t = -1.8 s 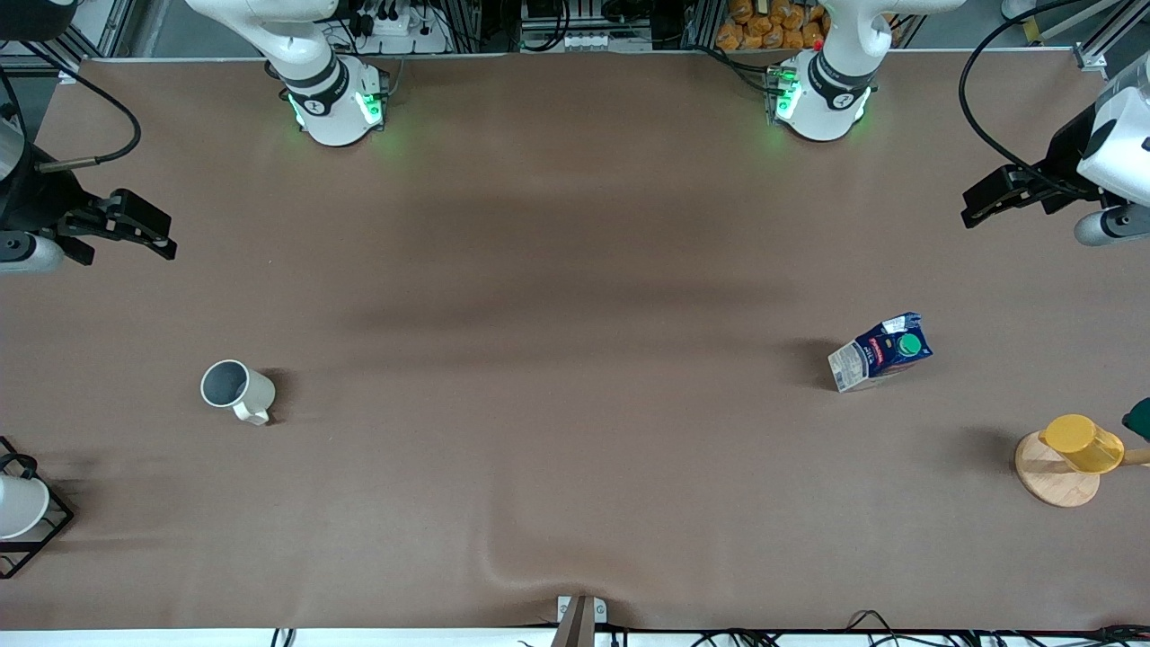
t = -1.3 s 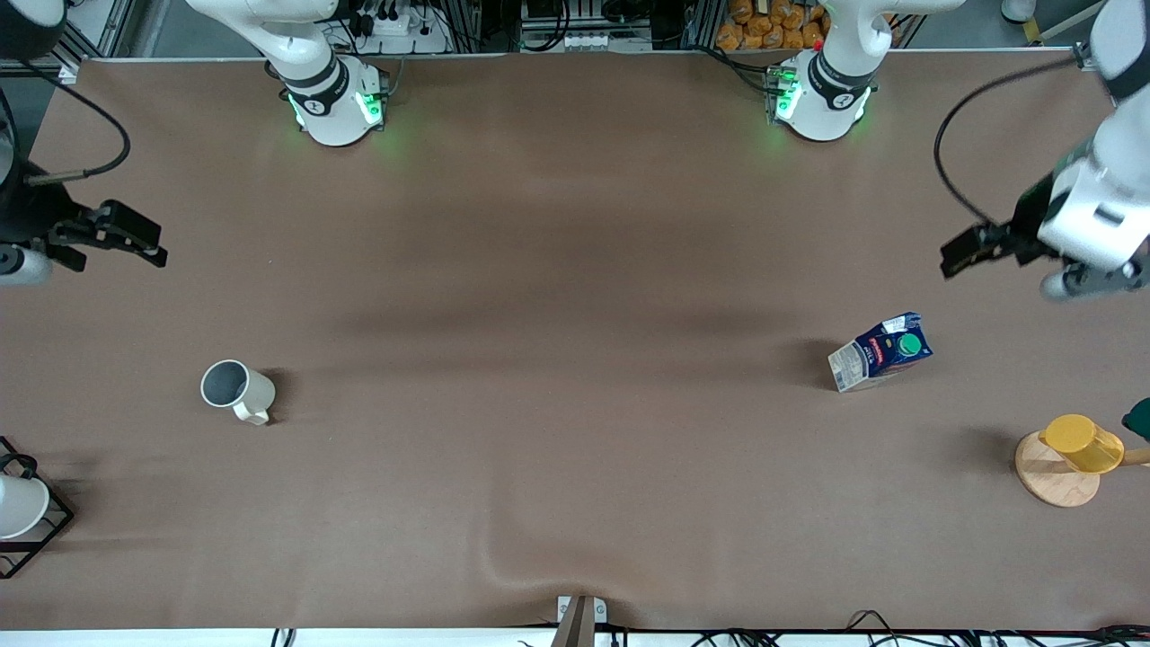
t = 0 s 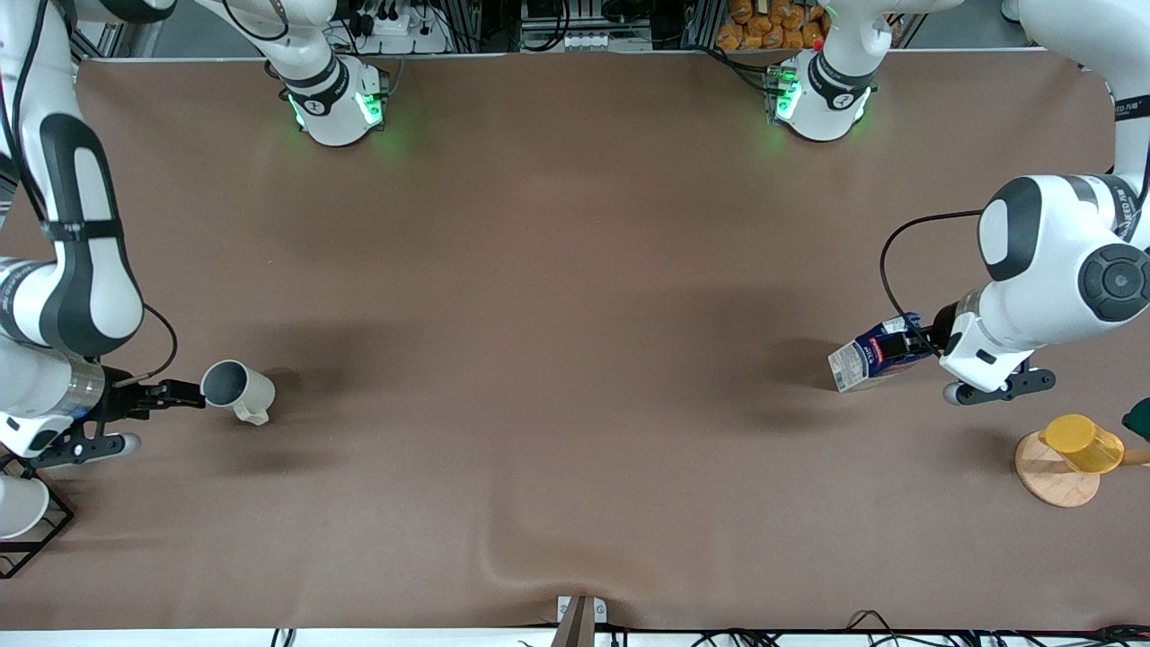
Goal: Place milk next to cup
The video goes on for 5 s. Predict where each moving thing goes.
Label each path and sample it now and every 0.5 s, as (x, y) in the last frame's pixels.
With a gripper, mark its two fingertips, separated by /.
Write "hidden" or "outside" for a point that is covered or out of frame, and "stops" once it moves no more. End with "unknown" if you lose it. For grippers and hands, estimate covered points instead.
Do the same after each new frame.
light grey mug: (237, 390) (237, 390) (237, 390) (253, 400) (335, 395) (495, 364) (553, 347) (585, 339) (611, 332) stops
blue and white milk carton: (880, 352) (880, 352) (880, 352) (880, 352) (882, 355) (885, 361) (879, 352) (862, 332) (842, 312) (759, 295) (704, 267)
robot's left gripper: (889, 351)/(943, 340) (883, 352)/(937, 340) (881, 351)/(933, 340) (882, 351)/(924, 342) (885, 352)/(917, 345) (888, 355)/(919, 349) (906, 351)/(939, 346) (902, 323)/(937, 320) (846, 302)/(881, 301) (761, 274)/(796, 271) (698, 245)/(731, 241)
robot's right gripper: (145, 412)/(198, 403) (161, 407)/(208, 393) (192, 402)/(222, 394) (222, 400)/(224, 400) (289, 392)/(291, 392) (467, 358)/(469, 359) (556, 327)/(558, 328) (583, 323)/(585, 323) (581, 326)/(598, 332) (535, 330)/(580, 351) (457, 322)/(511, 340)

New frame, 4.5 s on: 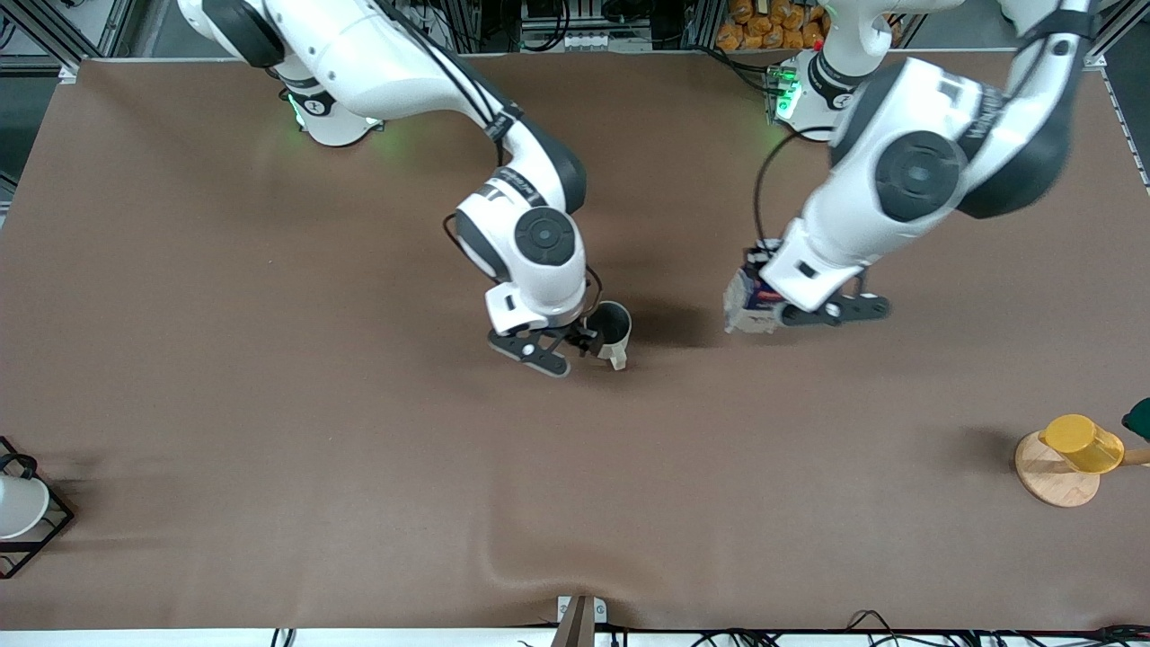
blue and white milk carton: (758, 295) (704, 266) (671, 267) (640, 267) (608, 268) stops
robot's left gripper: (760, 274)/(796, 271) (697, 245)/(731, 240) (628, 230)/(659, 225) (591, 234)/(621, 230) (589, 248)/(619, 243) (593, 260)/(623, 256) (593, 266)/(622, 262) (583, 270)/(633, 264) (575, 258)/(631, 251) (717, 251)/(781, 229) (819, 261)/(883, 232)
robot's right gripper: (534, 330)/(580, 351) (456, 322)/(511, 340) (323, 325)/(385, 335) (188, 290)/(258, 282) (158, 258)/(233, 239) (88, 273)/(164, 256) (95, 266)/(171, 252) (87, 264)/(165, 254) (75, 262)/(156, 253) (78, 260)/(158, 252) (61, 243)/(144, 238)

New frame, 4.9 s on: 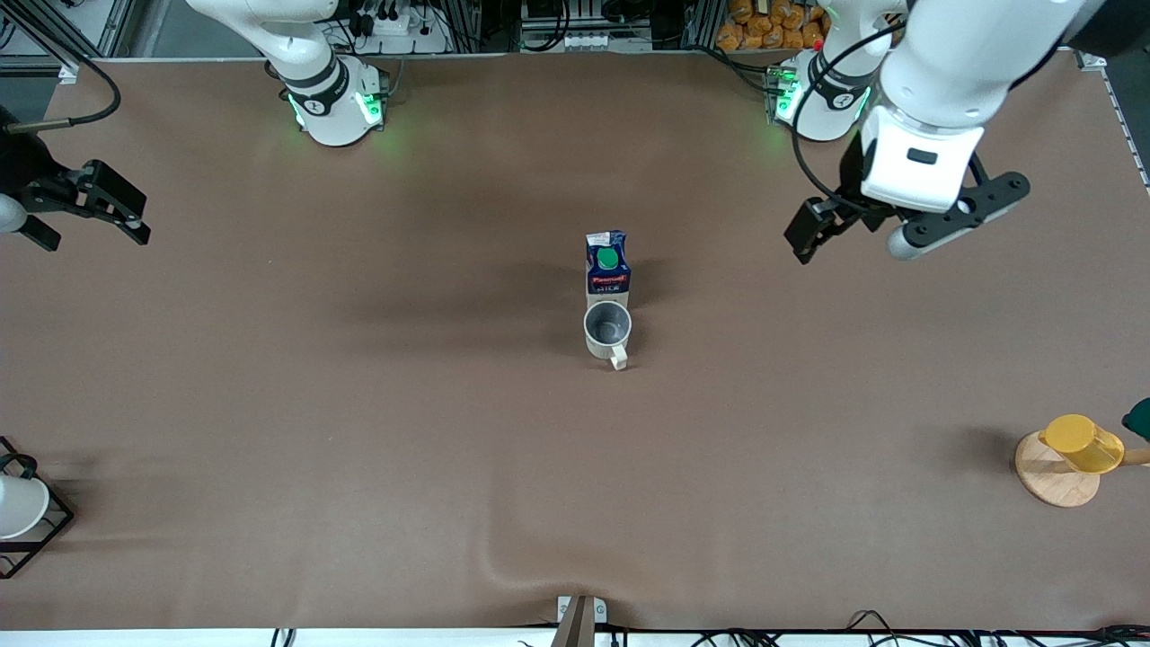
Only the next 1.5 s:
robot's left gripper: (801, 257)/(863, 227) (932, 256)/(1003, 236) (960, 237)/(1031, 224) (942, 225)/(1015, 215)

